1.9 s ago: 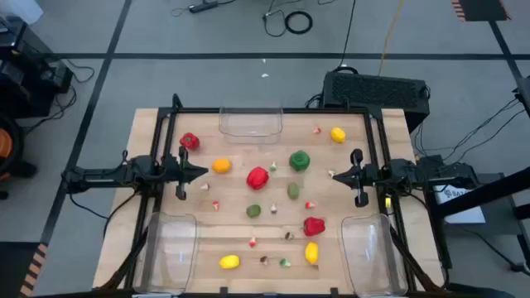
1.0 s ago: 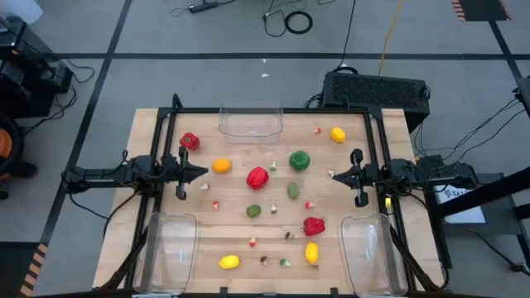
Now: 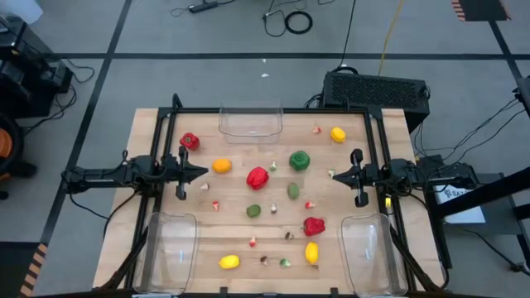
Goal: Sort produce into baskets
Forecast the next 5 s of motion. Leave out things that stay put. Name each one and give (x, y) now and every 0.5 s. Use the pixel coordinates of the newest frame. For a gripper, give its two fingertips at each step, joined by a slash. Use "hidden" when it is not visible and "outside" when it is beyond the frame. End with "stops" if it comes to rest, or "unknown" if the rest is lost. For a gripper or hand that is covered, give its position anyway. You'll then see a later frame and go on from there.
robot's left gripper: (208, 171)/(208, 172) (208, 171)/(208, 172) (208, 171)/(208, 172) (208, 171)/(208, 172) (208, 171)/(208, 171) (208, 171)/(208, 171) (208, 171)/(208, 171) (200, 154)/(200, 154) (191, 141)/(191, 141) (218, 168)/(218, 168) (220, 174)/(220, 174)
robot's right gripper: (332, 178)/(332, 178) (332, 178)/(332, 178) (332, 177)/(332, 177) (332, 177)/(332, 177) (344, 165)/(344, 165) (358, 124)/(358, 124) (318, 157)/(318, 157) (302, 180)/(302, 180) (301, 179)/(301, 179) (299, 174)/(299, 173) (313, 146)/(314, 143)

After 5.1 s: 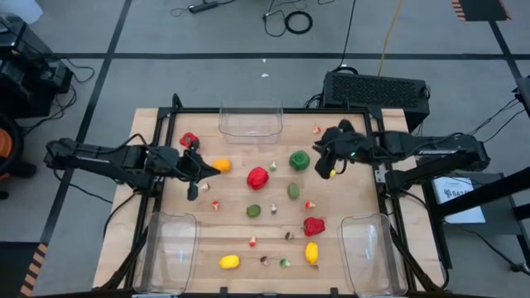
robot's right gripper: (310, 150)/(312, 146) (317, 149)/(323, 141) (328, 151)/(336, 142) (327, 146)/(334, 132) (330, 143)/(340, 131) (334, 140)/(345, 130) (332, 139)/(345, 129) (330, 137)/(341, 127) stops

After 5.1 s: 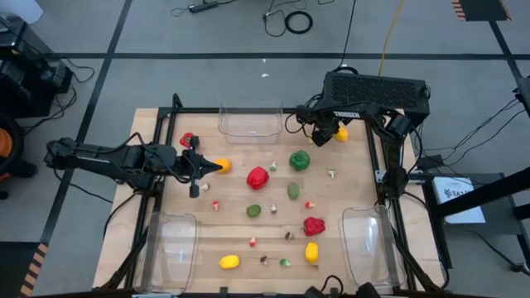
yellow lemon: (340, 133) (340, 133) (340, 133) (339, 135) (336, 140) (334, 142) (333, 142) (333, 142) (333, 142) (333, 143) hidden
robot's right gripper: (333, 135)/(345, 125) (329, 143)/(342, 134) (330, 141)/(342, 131) (328, 145)/(340, 136) (325, 158)/(337, 148) (330, 141)/(340, 129) (327, 148)/(337, 134) (328, 151)/(335, 134) (331, 153)/(334, 136) (332, 152)/(334, 138) (332, 154)/(334, 145)

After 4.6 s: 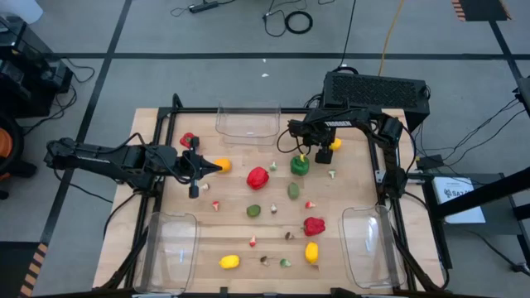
yellow lemon: (333, 143) hidden hidden hidden hidden (319, 184) (347, 213) (359, 223) hidden hidden (355, 227)
robot's left gripper: (222, 169)/(222, 169) (222, 168)/(222, 169) (222, 168)/(222, 169) (222, 168)/(222, 169) (221, 169)/(221, 169) (224, 181)/(224, 181) (227, 179)/(227, 179) (229, 176)/(229, 176) (230, 176)/(230, 176) (230, 176)/(230, 176) (228, 168)/(228, 170)
robot's right gripper: (332, 151)/(334, 139) (333, 154)/(334, 144) (328, 154)/(333, 144) (320, 158)/(328, 150) (300, 171)/(308, 161) (306, 199)/(311, 189) (351, 222)/(358, 213) (349, 232)/(357, 223) (351, 230)/(360, 222) (353, 229)/(365, 217) (329, 193)/(339, 181)

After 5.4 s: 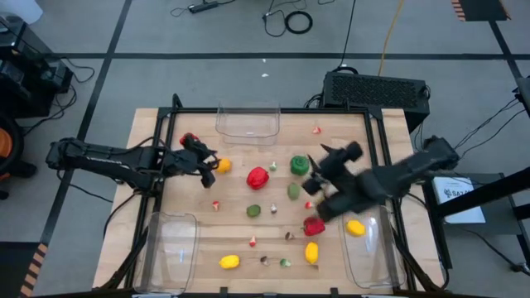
robot's left gripper: (216, 152)/(220, 159) (195, 136)/(202, 141) (185, 138)/(192, 142) (177, 138)/(184, 141) (179, 137)/(187, 139) (183, 136)/(191, 139) (183, 135)/(191, 137) (184, 136)/(192, 139) (185, 138)/(193, 141) (187, 138)/(190, 139) (186, 137)/(189, 138)
robot's right gripper: (307, 155)/(319, 145) (295, 148)/(303, 138) (281, 151)/(288, 140) (280, 153)/(287, 141) stops

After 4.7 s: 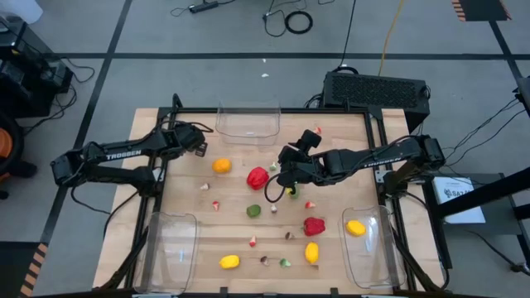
red bell pepper: hidden hidden hidden hidden hidden (210, 116) (223, 115) (234, 116) (236, 119) (237, 121) (237, 125)
robot's left gripper: (186, 137)/(189, 138) (186, 137)/(189, 138) (188, 136)/(190, 137) (189, 136)/(189, 136) (191, 132)/(191, 132) (201, 123)/(202, 123) (222, 112)/(222, 112) (231, 114)/(232, 114) (233, 120)/(233, 120) stops

